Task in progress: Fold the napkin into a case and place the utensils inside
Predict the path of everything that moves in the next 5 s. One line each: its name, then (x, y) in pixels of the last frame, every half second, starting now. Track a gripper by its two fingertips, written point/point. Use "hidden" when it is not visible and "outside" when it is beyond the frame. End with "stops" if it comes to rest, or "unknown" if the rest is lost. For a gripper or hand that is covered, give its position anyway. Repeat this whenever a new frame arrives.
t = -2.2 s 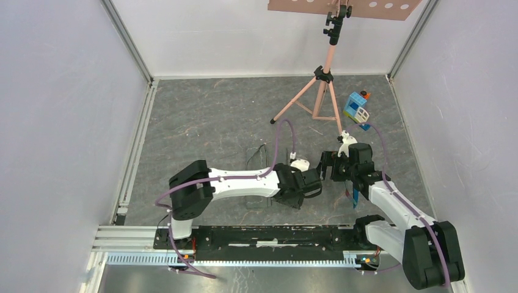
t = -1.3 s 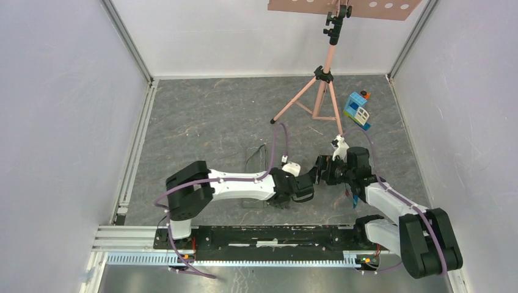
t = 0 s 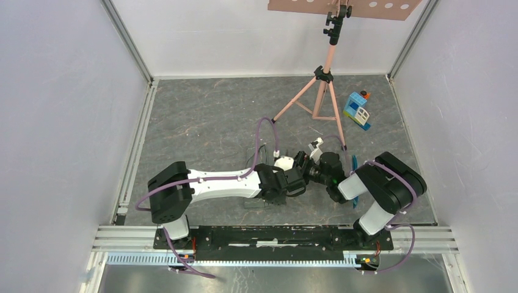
robot's left gripper: (277, 199)/(277, 199) (277, 200)/(277, 200) (279, 201)/(279, 201) (265, 183)/(277, 182) (263, 160)/(263, 160) (264, 160)/(264, 160) (263, 160)/(264, 160) (241, 163)/(249, 158) (250, 168)/(250, 168) (254, 168)/(254, 168) (250, 170)/(251, 170)
robot's right gripper: (275, 172)/(283, 177) (277, 167)/(283, 171) (280, 164)/(283, 166) (280, 163)/(280, 163) (279, 162)/(279, 162) (269, 160)/(269, 160) (264, 162)/(264, 162) (267, 159)/(267, 159) (259, 159)/(259, 159) (255, 161)/(255, 161) (255, 162)/(256, 162)

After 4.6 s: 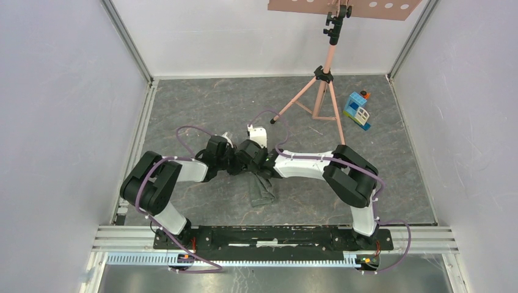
robot's left gripper: (253, 168)/(253, 168) (248, 171)/(250, 170) (249, 147)/(250, 146) (259, 149)/(259, 149) (249, 153)/(249, 153) (248, 153)/(248, 153) (248, 153)/(248, 153) (237, 148)/(242, 146) (235, 186)/(239, 184) (254, 195)/(254, 195) (258, 195)/(258, 195)
robot's right gripper: (255, 161)/(255, 161) (255, 163)/(256, 163) (256, 163)/(256, 163) (255, 163)/(255, 163) (252, 167)/(262, 163) (253, 182)/(267, 167) (259, 186)/(267, 173) (262, 177)/(262, 177) (258, 178)/(258, 178) stops

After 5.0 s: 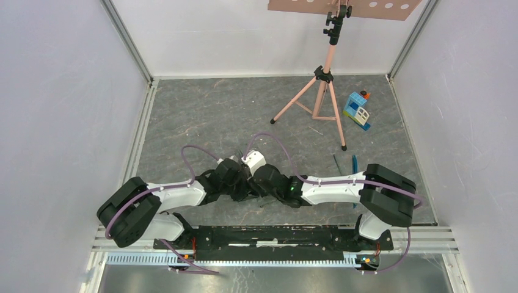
robot's left gripper: (258, 195)/(258, 195) (251, 189)/(252, 187) (253, 159)/(254, 159) (251, 160)/(251, 160) (251, 160)/(251, 160) (244, 161)/(250, 157) (237, 199)/(242, 194) (253, 207)/(257, 202) (262, 203)/(262, 203) (264, 203)/(264, 203) (257, 202)/(260, 199)
robot's right gripper: (256, 181)/(256, 181) (258, 184)/(258, 184) (259, 185)/(259, 184) (256, 185)/(264, 180) (260, 190)/(264, 187) (258, 196)/(265, 190) (256, 191)/(265, 182) (262, 195)/(267, 188) (265, 189)/(265, 189) (262, 190)/(262, 190) (261, 195)/(268, 190)

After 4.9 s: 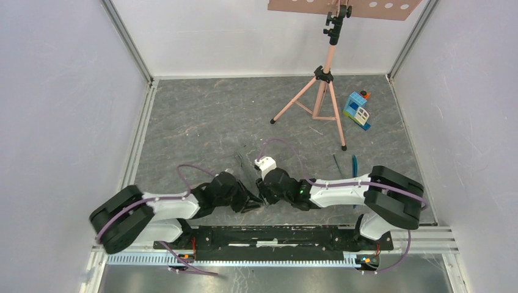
grey cloth napkin: (253, 174) (258, 178) (264, 177) (266, 176) (268, 177) (270, 178) stops
robot's left gripper: (260, 204)/(262, 201) (250, 174)/(250, 174) (256, 167)/(256, 167) (256, 162)/(256, 162) (222, 156)/(231, 150) (218, 170)/(227, 165) (218, 171)/(227, 165) (218, 171)/(228, 166) (225, 174)/(234, 169) (240, 169)/(244, 167) (245, 164)/(247, 164)
robot's right gripper: (261, 194)/(267, 190) (261, 199)/(265, 195) (264, 197)/(266, 196) (279, 196)/(284, 190) (247, 174)/(256, 164) (247, 168)/(254, 162) (249, 168)/(255, 162) (249, 169)/(256, 162) (252, 164)/(252, 164) (255, 163)/(255, 163) (258, 163)/(258, 163)

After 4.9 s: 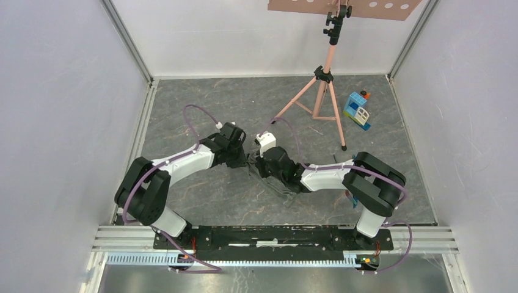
robot's right gripper: (257, 162)/(257, 162) (259, 163)/(259, 163) (258, 163)/(258, 163) (257, 164)/(257, 164) (251, 170)/(255, 167) (250, 169)/(255, 165) (248, 166)/(249, 165) (246, 165)/(252, 162) (252, 163)/(253, 162) (244, 163)/(245, 162) (252, 158)/(254, 157)

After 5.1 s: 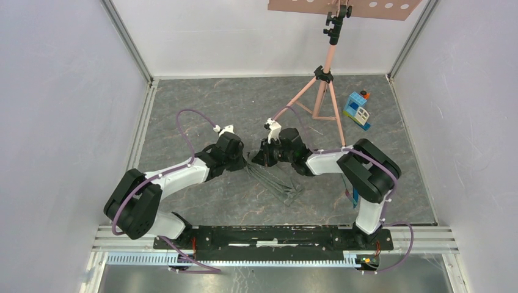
robot's left gripper: (246, 162)/(246, 162) (249, 161)/(249, 161) (242, 157)/(246, 156) (245, 159)/(247, 158) (244, 158)/(247, 157) (238, 158)/(244, 155) (240, 157)/(243, 155) (239, 156)/(243, 154) (234, 158)/(243, 155) (228, 168)/(237, 164) (227, 168)/(236, 164)
robot's right gripper: (252, 160)/(253, 160) (248, 161)/(250, 160) (253, 164)/(255, 163) (253, 167)/(253, 167) (249, 164)/(249, 164) (251, 160)/(252, 159) (249, 157)/(249, 157) (246, 155)/(247, 155) (255, 164)/(266, 153) (259, 179)/(268, 168) (259, 180)/(266, 171)

